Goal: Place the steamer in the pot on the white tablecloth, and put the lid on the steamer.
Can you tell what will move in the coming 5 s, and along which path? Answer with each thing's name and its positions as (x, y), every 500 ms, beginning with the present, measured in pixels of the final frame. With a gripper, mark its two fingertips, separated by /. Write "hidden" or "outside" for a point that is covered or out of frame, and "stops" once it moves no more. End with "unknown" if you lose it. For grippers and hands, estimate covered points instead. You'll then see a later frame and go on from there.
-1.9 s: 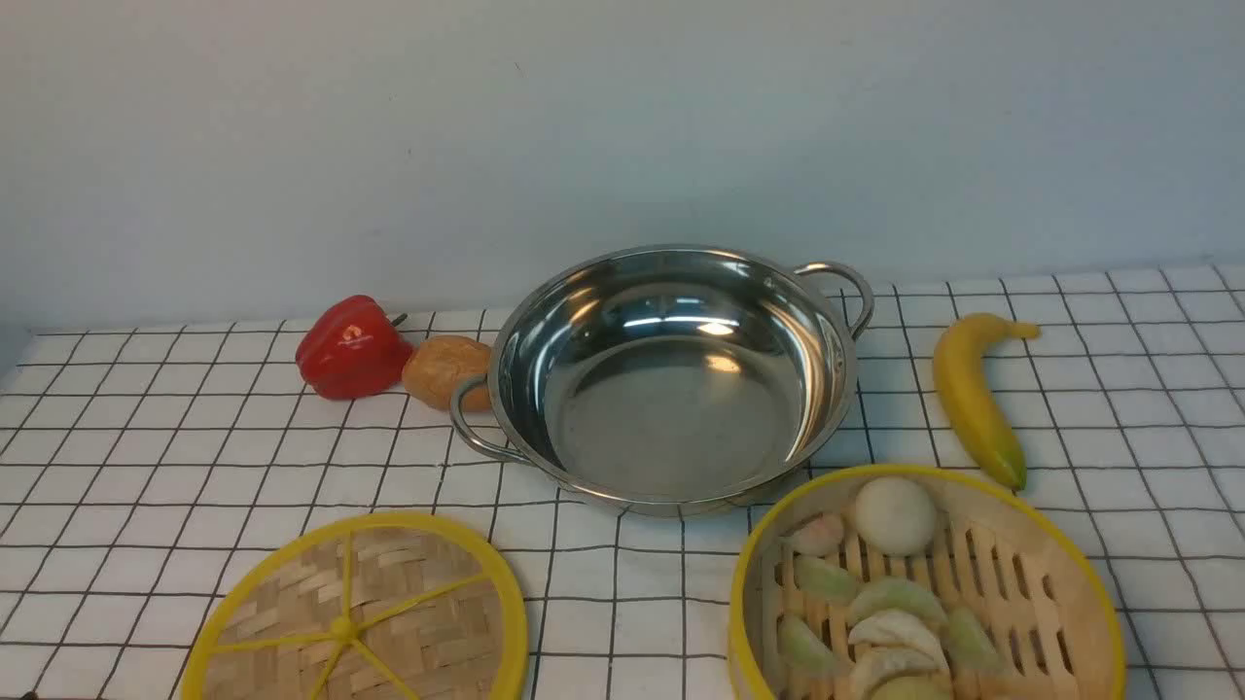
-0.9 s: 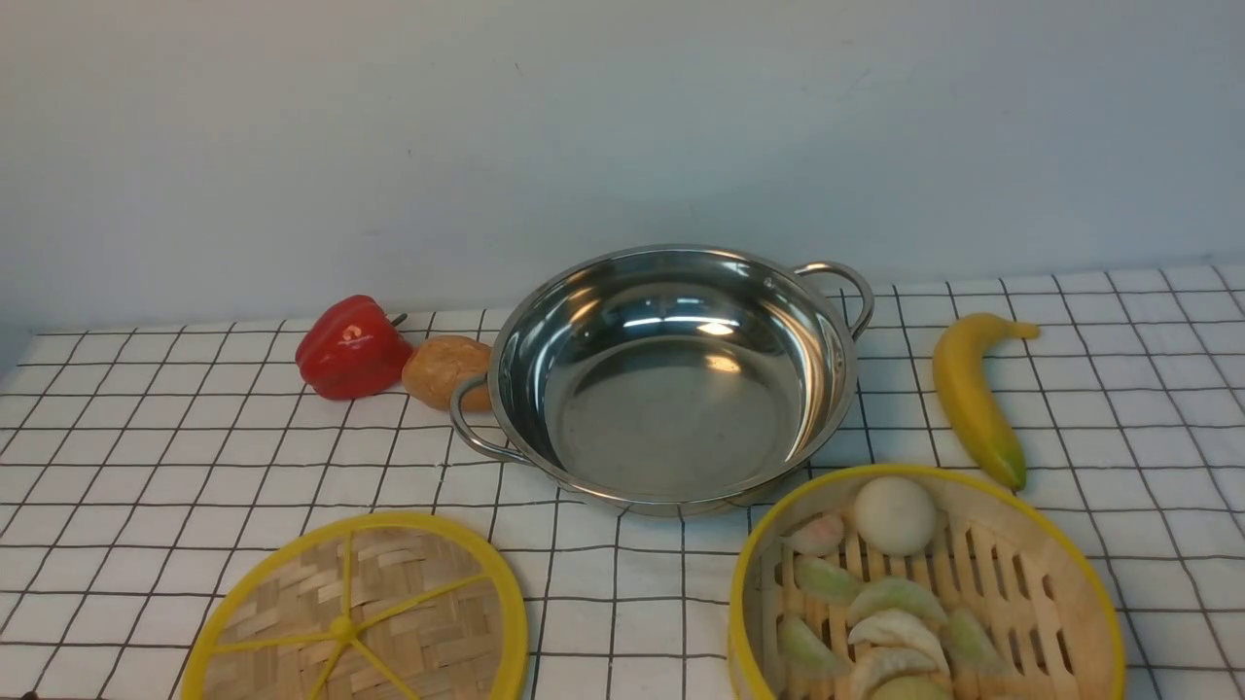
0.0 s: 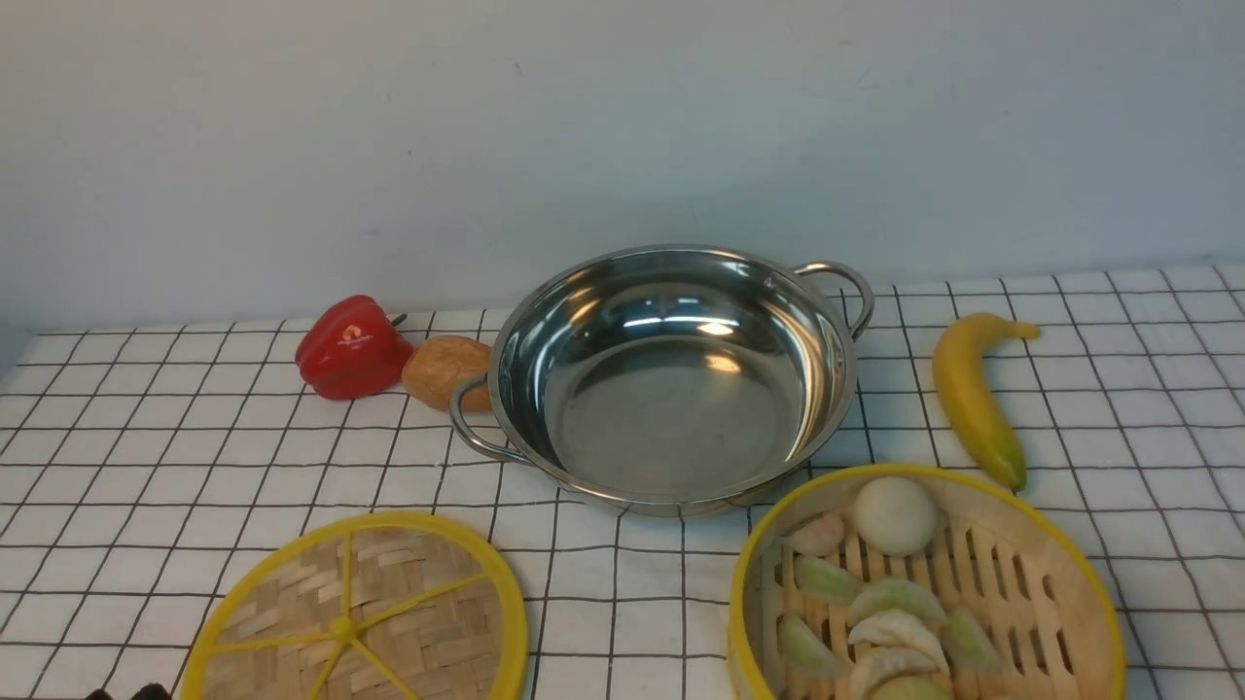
robot's left gripper: outside (131, 697)/(172, 689) (70, 655)/(94, 637) outside outside (224, 407)/(272, 413) (194, 497)/(241, 505) (139, 643)/(189, 647) (149, 643)/(198, 647) stops
robot's right gripper: outside outside outside outside outside (1228, 262)/outside outside (1136, 566)/(1180, 559) (1144, 556)/(1191, 547) (1068, 560)/(1109, 550) (1080, 548)/(1120, 536)

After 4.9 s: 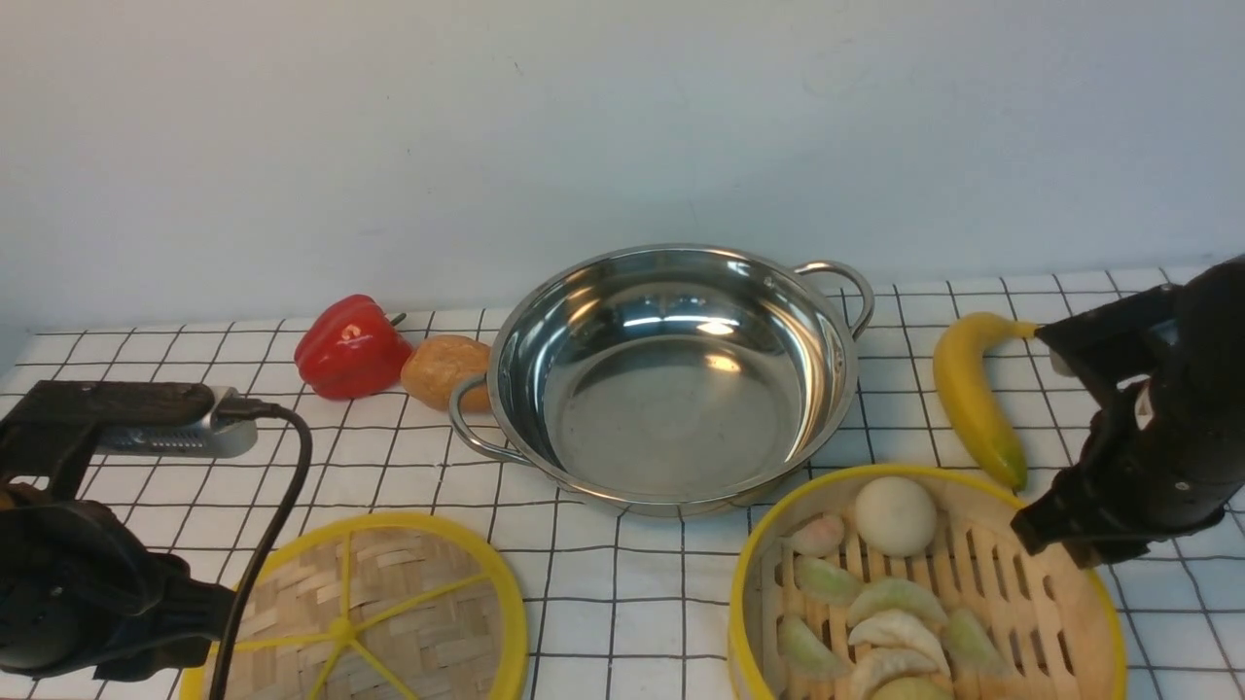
yellow-rimmed bamboo steamer: (928, 618) (928, 618) (928, 618) (1019, 622) (1026, 549) (992, 456) (802, 319) (664, 320) (660, 354) stops
robot's left gripper: (150, 638)/(199, 642) (150, 637)/(199, 641) (150, 637)/(199, 641) (150, 637)/(199, 641) (150, 637)/(199, 641) (152, 630)/(200, 634) (174, 621)/(221, 624) (189, 623)/(236, 626) stops
robot's right gripper: (1082, 550)/(1122, 538) (1055, 586)/(1093, 575) (1074, 596)/(1086, 592) (1167, 603)/(1178, 600) (1223, 586)/(1235, 584) (1173, 384)/(1185, 383) (924, 257)/(934, 255) (776, 255)/(784, 253) (773, 310)/(781, 308) (780, 307)/(788, 306) (780, 325)/(788, 323)

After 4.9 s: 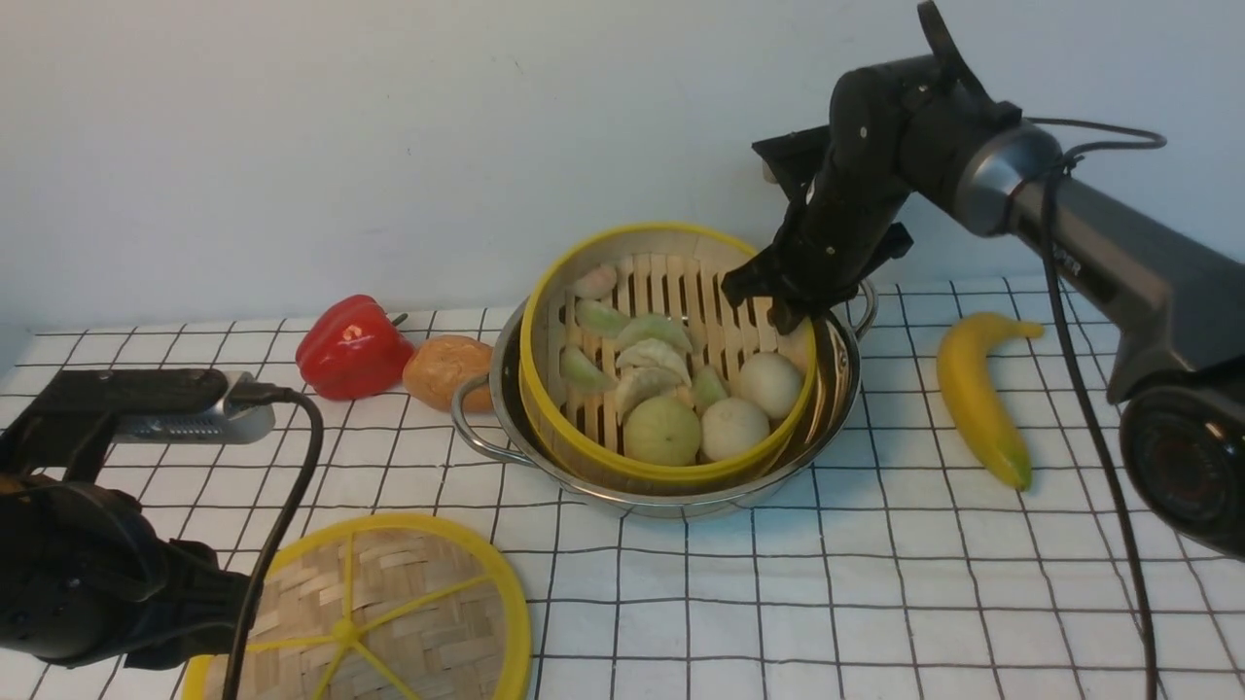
robot's left gripper: (190, 623)/(237, 627) (190, 623)/(237, 627) (190, 623)/(237, 627) (190, 623)/(237, 627) (190, 623)/(237, 627) (196, 617)/(242, 621) (254, 583)/(296, 584) (306, 608)/(343, 608) (322, 601)/(358, 603) (328, 619)/(363, 621) (338, 622)/(357, 622)
robot's right gripper: (780, 323)/(788, 321) (775, 327)/(785, 325) (760, 326)/(789, 321) (782, 307)/(806, 304) (771, 293)/(811, 290) (771, 197)/(828, 195) outside outside outside outside outside

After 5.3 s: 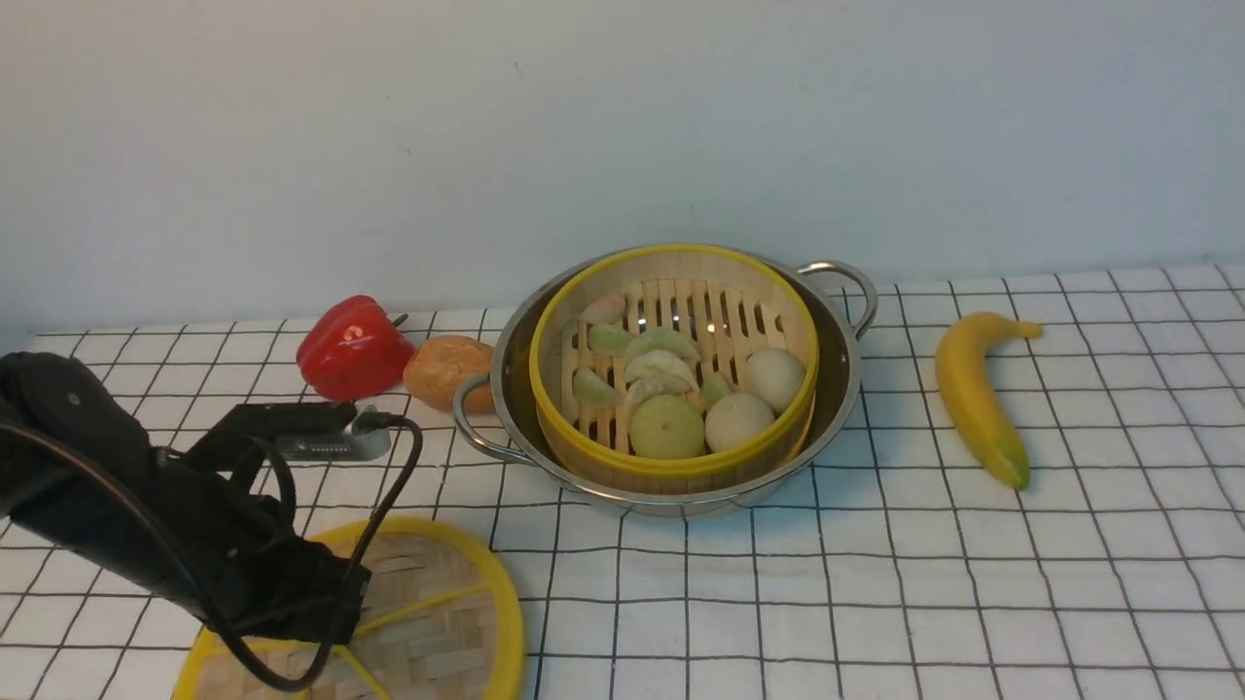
yellow-rimmed woven lid: (346, 642) (240, 549) (506, 364) (605, 316) (633, 320) (661, 324) (674, 348) stops
robot's left gripper: (329, 625)/(348, 627) (210, 499)/(233, 502) (477, 277)/(497, 284) (676, 269)/(694, 277) (660, 272)/(677, 280) (660, 268)/(677, 276) (671, 299)/(688, 307) (673, 291)/(690, 298) (661, 290)/(679, 297) (667, 299)/(684, 306) (655, 295)/(672, 302)

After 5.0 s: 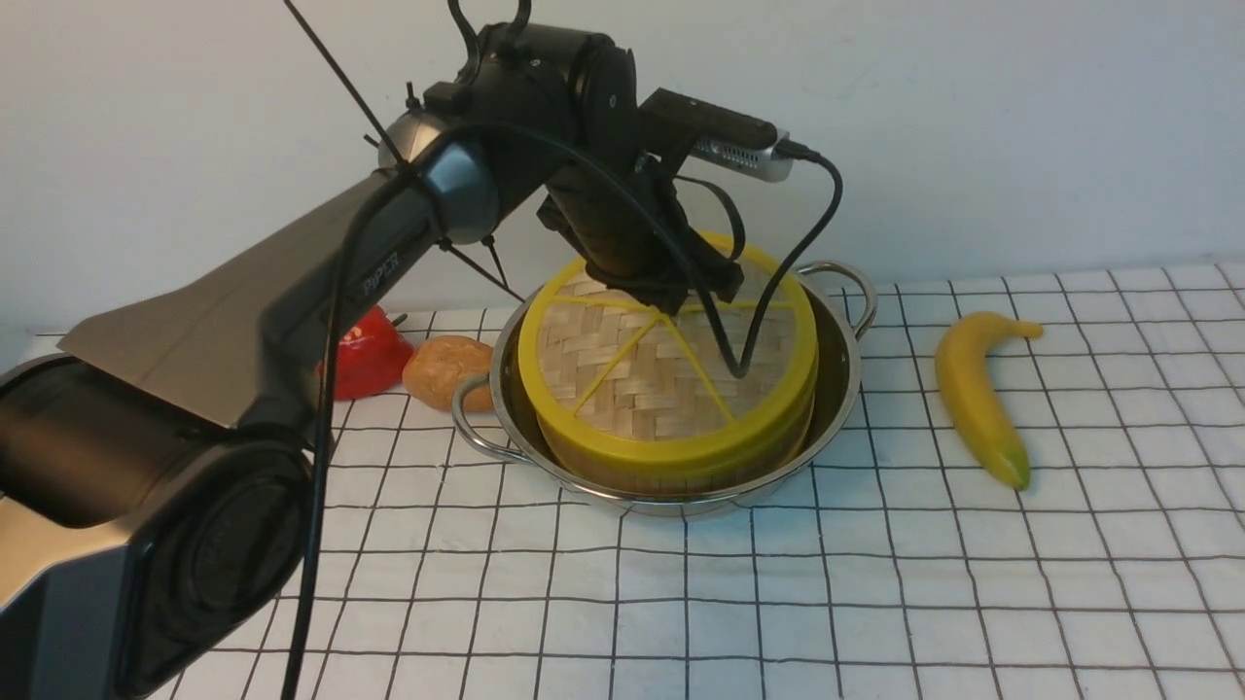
robot's left gripper: (655, 294)/(672, 302) (667, 292)/(684, 299) (668, 293)/(684, 300) (669, 299)/(685, 306) (668, 299)/(685, 306) (656, 251)/(710, 273) (611, 13)/(618, 17) outside (171, 132)/(171, 132) (7, 390)/(7, 390) outside

